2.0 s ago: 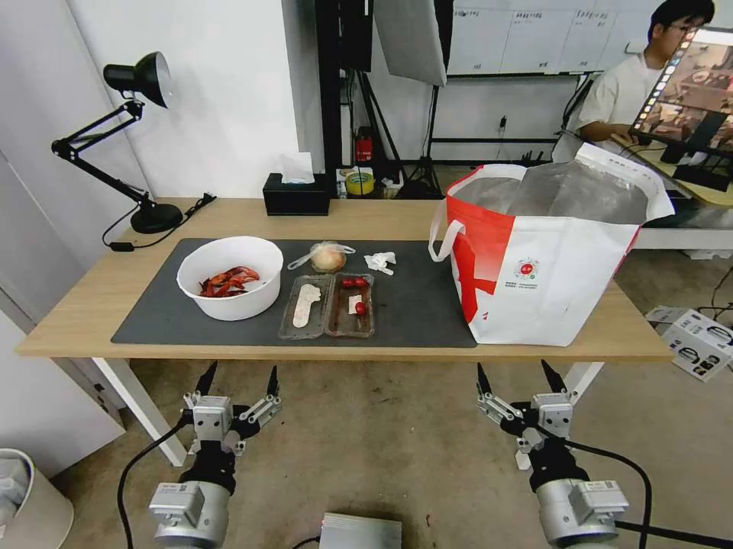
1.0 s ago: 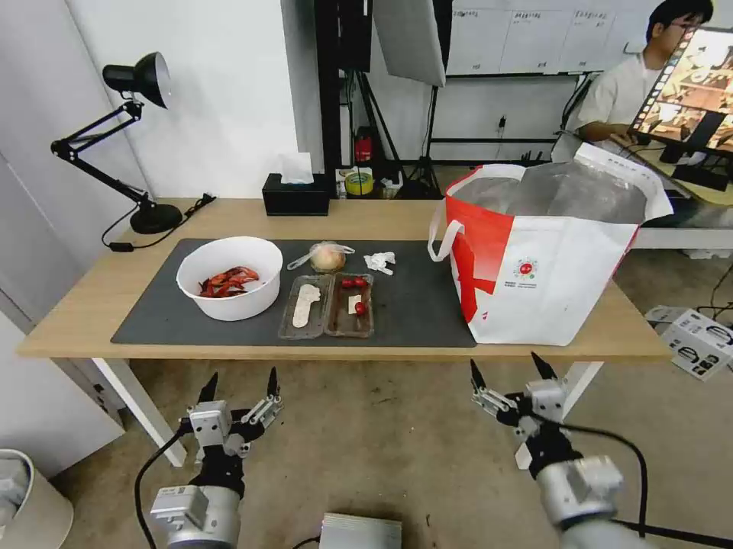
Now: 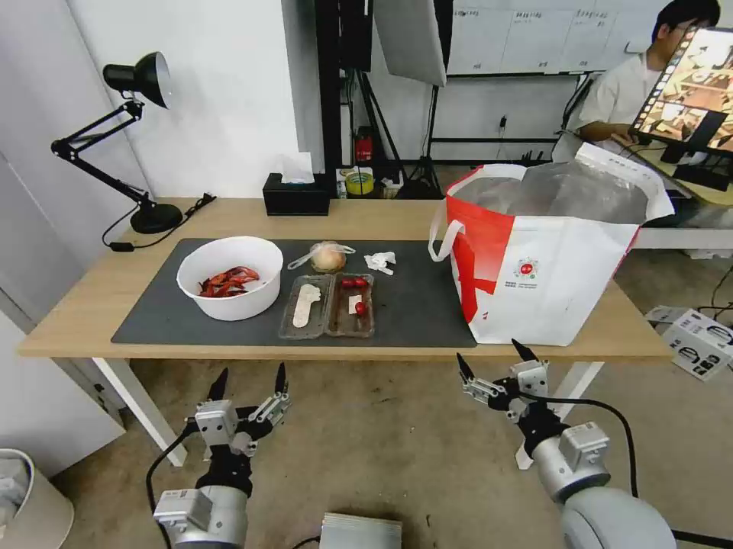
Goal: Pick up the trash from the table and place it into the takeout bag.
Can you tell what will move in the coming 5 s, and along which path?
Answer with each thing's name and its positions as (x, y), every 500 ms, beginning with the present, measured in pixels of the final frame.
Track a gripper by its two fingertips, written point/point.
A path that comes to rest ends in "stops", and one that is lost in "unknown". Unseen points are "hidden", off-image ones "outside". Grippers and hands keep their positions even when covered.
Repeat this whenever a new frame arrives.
robot's left gripper: (224, 373)/(283, 366) (272, 378)/(312, 356) (275, 365)/(306, 337) (297, 359)/(321, 326) (318, 353)/(340, 320) (318, 349)/(339, 315) (316, 342)/(335, 308) (310, 339)/(329, 303) (305, 335)/(321, 298) (304, 319)/(318, 283) (304, 310)/(317, 273)
robot's right gripper: (513, 343)/(459, 357) (505, 345)/(452, 358) (487, 344)/(436, 360) (485, 339)/(435, 355) (487, 339)/(438, 354) stops

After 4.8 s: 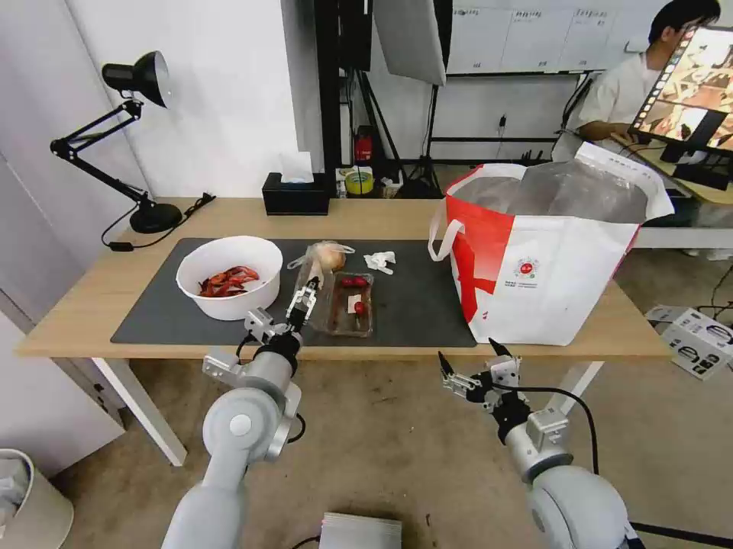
clear plastic clamshell container: (332, 296) (341, 296) (348, 298) stops
robot's left gripper: (303, 314)/(317, 277) (307, 305)/(320, 268) (326, 307)/(340, 270) (349, 313)/(367, 278) (322, 284)/(357, 287) (351, 302)/(360, 308) (368, 309)/(368, 309) (363, 306)/(363, 306) (361, 308)/(361, 308) stops
robot's right gripper: (490, 342)/(441, 355) (491, 343)/(441, 356) (497, 341)/(446, 354) (506, 343)/(455, 355) (510, 342)/(458, 354) (511, 344)/(458, 355) (517, 343)/(465, 354) (517, 339)/(465, 348) (484, 317)/(447, 310) (447, 296)/(423, 275) (417, 301)/(388, 279)

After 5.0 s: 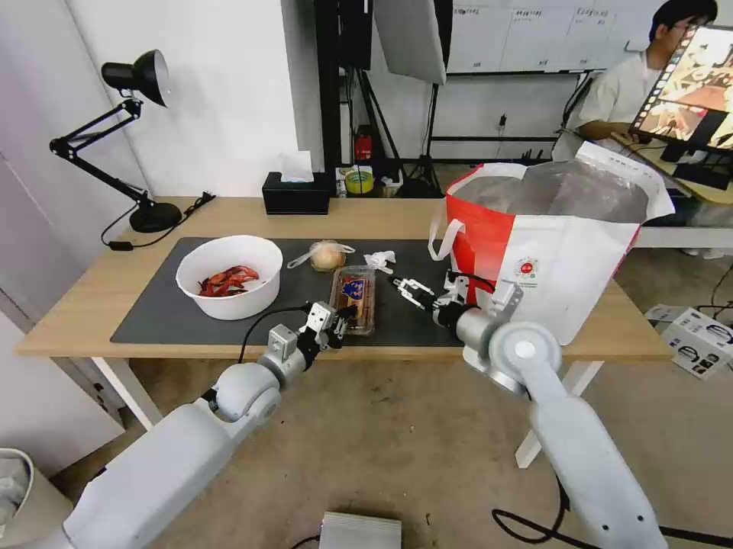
clear plastic clamshell container: (353, 300) (354, 298) (353, 298) (353, 299) (353, 299) (353, 300) (351, 299) (348, 299) (344, 300) (349, 298) (354, 283)
robot's left gripper: (356, 307)/(356, 307) (356, 307)/(356, 307) (353, 306)/(353, 306) (356, 304)/(356, 304) (354, 305)/(354, 305) (355, 305)/(355, 305) (356, 305)/(356, 305) (356, 305)/(356, 305) (352, 305)/(352, 305) (336, 308)/(336, 308) (299, 313)/(299, 313)
robot's right gripper: (417, 301)/(388, 279) (401, 292)/(372, 270) (389, 296)/(359, 273) (382, 296)/(352, 273) (373, 294)/(344, 271) (369, 297)/(339, 273) (365, 298)/(335, 275) (355, 298)/(340, 287) (354, 296)/(354, 296) (357, 294)/(357, 294) (362, 270)/(362, 270)

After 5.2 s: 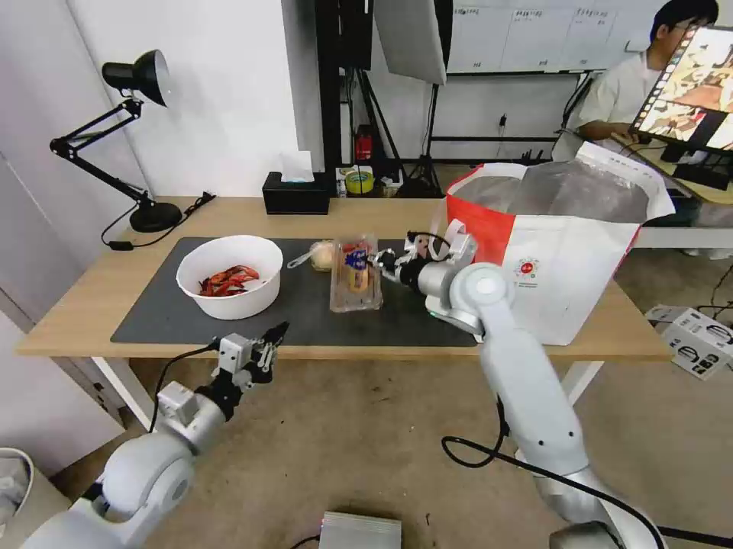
clear plastic clamshell container: (356, 273) (399, 191) (493, 149) (514, 167) (522, 188) (518, 201) hidden hidden hidden hidden hidden
robot's left gripper: (281, 323)/(285, 324) (258, 315)/(286, 325) (241, 314)/(288, 329) (242, 314)/(289, 328) (244, 314)/(291, 328) (243, 315)/(290, 329) (241, 314)/(288, 328) (231, 312)/(279, 325) (234, 320)/(281, 333) (228, 334)/(276, 348) (223, 343)/(270, 355)
robot's right gripper: (366, 253)/(366, 253) (417, 166)/(417, 165) (522, 124)/(521, 124) (542, 151)/(542, 151) (536, 179)/(536, 179) (543, 191)/(529, 183) (545, 165)/(509, 148) (461, 177)/(416, 191) (456, 270)/(410, 290) (465, 315)/(420, 330) (469, 324)/(423, 338)

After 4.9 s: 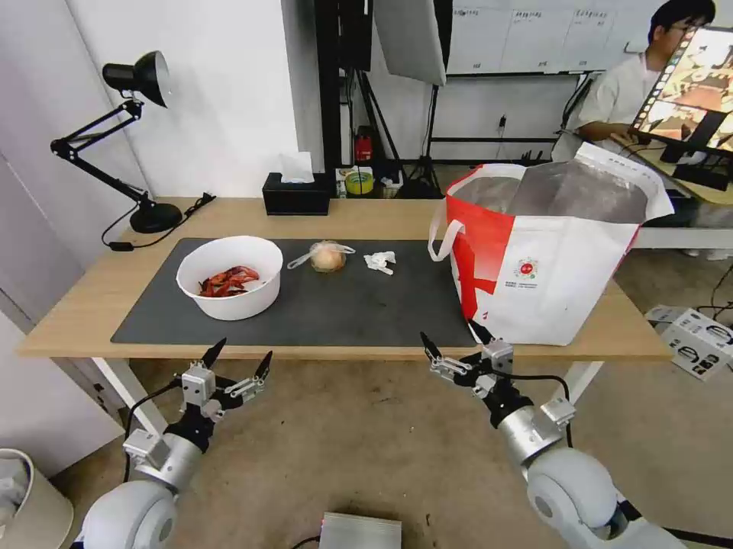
crumpled white tissue: (380, 262) (380, 262) (380, 262) (380, 262) (380, 262) (380, 262) (380, 262) (380, 262) (380, 262) (380, 261) (386, 245)
robot's right gripper: (468, 323)/(423, 337) (471, 328)/(426, 341) (469, 328)/(425, 341) (450, 312)/(408, 323) (402, 289)/(359, 301) (405, 265)/(364, 270) (405, 258)/(366, 261) (402, 256)/(364, 257) (404, 258)/(366, 259) (399, 257)/(373, 258) (383, 251)/(378, 252)

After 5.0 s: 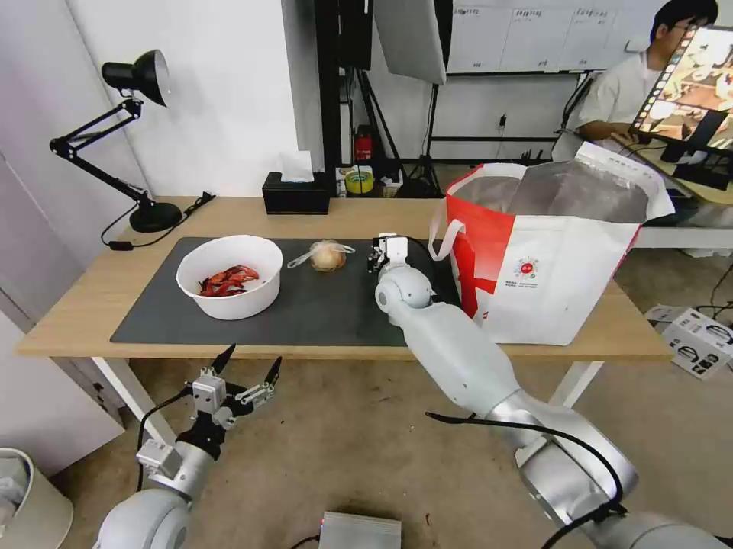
crumpled white tissue: (386, 245) (388, 224) (432, 159) (520, 143) (537, 154) hidden hidden hidden hidden hidden hidden
robot's left gripper: (233, 347)/(281, 359) (231, 350)/(279, 362) (226, 353)/(275, 364) (228, 354)/(276, 365) (231, 355)/(279, 366) (230, 355)/(278, 366) (229, 354)/(277, 365) (225, 352)/(273, 363) (225, 354)/(273, 364) (225, 358)/(273, 368) (223, 362)/(272, 372)
robot's right gripper: (383, 251)/(378, 252) (381, 236)/(381, 236) (433, 159)/(433, 159) (519, 147)/(519, 147) (536, 158)/(530, 158) (557, 165)/(508, 162) (540, 161)/(483, 158) (448, 194)/(399, 206) (441, 286)/(396, 306) (457, 342)/(412, 358) (455, 352)/(410, 367)

